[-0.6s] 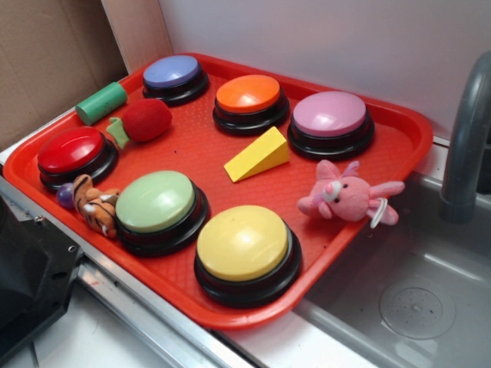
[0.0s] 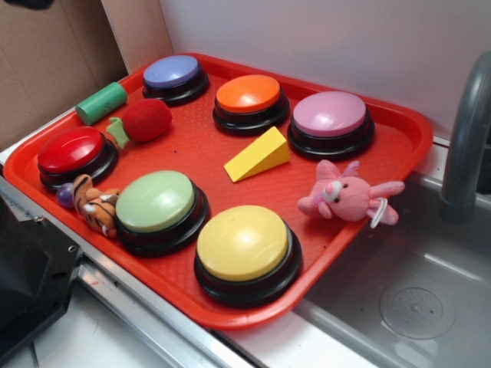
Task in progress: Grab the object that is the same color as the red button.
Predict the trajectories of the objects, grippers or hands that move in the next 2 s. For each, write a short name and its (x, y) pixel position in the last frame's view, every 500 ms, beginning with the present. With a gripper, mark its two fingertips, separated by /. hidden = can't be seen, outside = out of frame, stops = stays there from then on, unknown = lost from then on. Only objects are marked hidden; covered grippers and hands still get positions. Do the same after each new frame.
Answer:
robot's right gripper: outside/(38, 3) (59, 21)/(96, 28) (100, 72)/(135, 78) (121, 112)/(157, 124) (131, 119)/(158, 129)

